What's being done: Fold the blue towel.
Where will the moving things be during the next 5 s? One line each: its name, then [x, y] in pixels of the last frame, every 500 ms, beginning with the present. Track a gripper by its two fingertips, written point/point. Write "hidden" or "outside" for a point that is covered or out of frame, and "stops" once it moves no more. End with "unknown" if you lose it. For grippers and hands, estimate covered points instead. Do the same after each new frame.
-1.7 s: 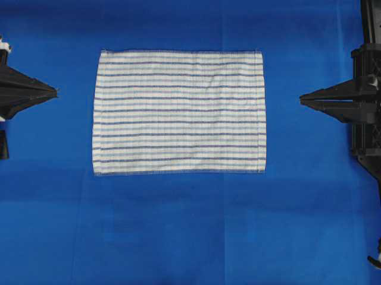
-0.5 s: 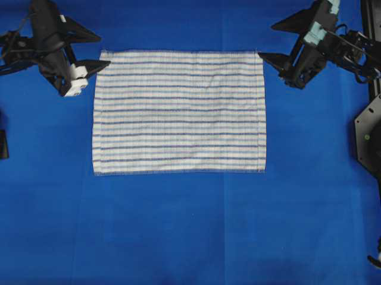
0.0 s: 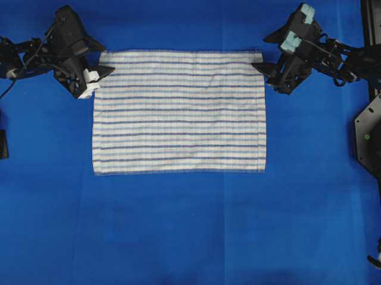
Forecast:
blue striped white towel: [179, 112] [179, 110] [179, 110] [179, 113] [179, 125] [179, 140] [180, 146] stops
robot's left gripper: [103, 49]/[114, 71] [110, 58]/[111, 61] [113, 61]/[115, 65] [117, 69]/[118, 72] [116, 109]/[116, 112] [111, 154]/[110, 158] [108, 162]/[108, 166] [109, 159]/[107, 170] [99, 143]/[93, 177] [96, 94]/[97, 127] [102, 97]/[103, 126]
robot's right gripper: [253, 64]/[267, 42] [257, 59]/[260, 54] [255, 62]/[256, 60] [255, 69]/[256, 67] [254, 116]/[255, 114] [257, 163]/[257, 161] [256, 171]/[256, 170] [254, 178]/[255, 168] [259, 197]/[258, 163] [265, 132]/[273, 101] [259, 128]/[268, 99]

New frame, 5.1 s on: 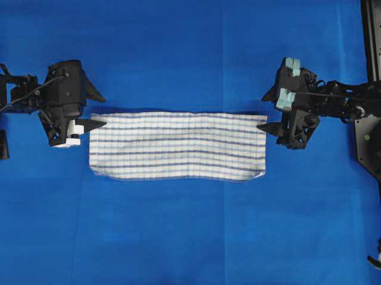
blue striped white towel: [177, 146] [177, 146] [178, 143] [186, 133] [193, 123] [206, 116] [231, 116] [240, 119] [218, 125] [195, 131] [192, 131]
robot's left gripper: [102, 100]/[103, 125] [101, 113]/[101, 116] [103, 115]/[103, 118] [100, 126]/[100, 129] [105, 148]/[105, 151] [152, 179]/[152, 182] [220, 209]/[221, 212] [240, 217]/[240, 220] [206, 206]/[207, 209] [185, 197]/[185, 200] [177, 182]/[183, 210]
robot's right gripper: [258, 128]/[266, 101] [260, 122]/[260, 120] [259, 120]/[260, 118] [273, 117]/[274, 116] [279, 101]/[279, 99] [254, 51]/[255, 50] [266, 44]/[266, 42] [253, 41]/[254, 39] [199, 39]/[199, 37] [183, 48]/[183, 46] [174, 62]/[178, 34]

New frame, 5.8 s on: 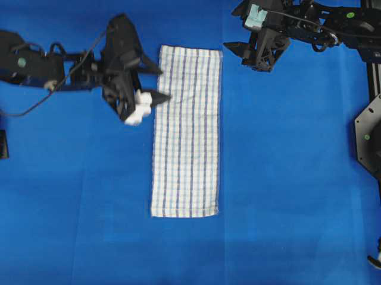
blue striped white towel: [187, 132] [187, 131] [186, 130] [186, 131] [186, 134] [186, 143] [185, 157] [185, 168] stops
robot's left gripper: [162, 72]/[171, 100] [160, 38]/[171, 63] [162, 37]/[174, 61] [164, 57]/[165, 60] [160, 61]/[161, 64] [161, 78]/[162, 81] [159, 125]/[159, 130] [151, 183]/[150, 187] [155, 195]/[154, 199] [153, 186]/[144, 218] [150, 154]/[143, 186]
robot's right gripper: [223, 47]/[237, 13] [214, 59]/[227, 30] [210, 64]/[219, 43] [212, 60]/[215, 53] [211, 57]/[212, 55] [208, 86]/[209, 84] [214, 132]/[214, 129] [214, 183]/[214, 180] [216, 201]/[216, 197] [222, 222]/[220, 183] [223, 183]/[224, 145]

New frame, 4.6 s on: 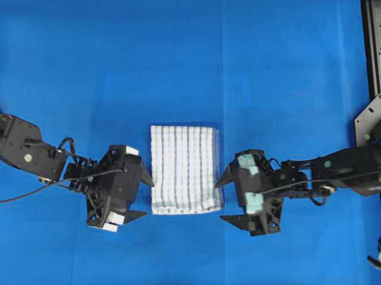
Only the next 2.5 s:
robot's left gripper: [151, 184]/[143, 216] [149, 145]/[143, 177] [133, 118]/[129, 153] [86, 99]/[83, 137] [52, 98]/[48, 135] [50, 98]/[46, 135]
robot's right gripper: [221, 222]/[219, 184] [222, 171]/[225, 132] [248, 138]/[252, 97] [293, 131]/[294, 88] [312, 127]/[313, 85] [311, 127]/[313, 85]

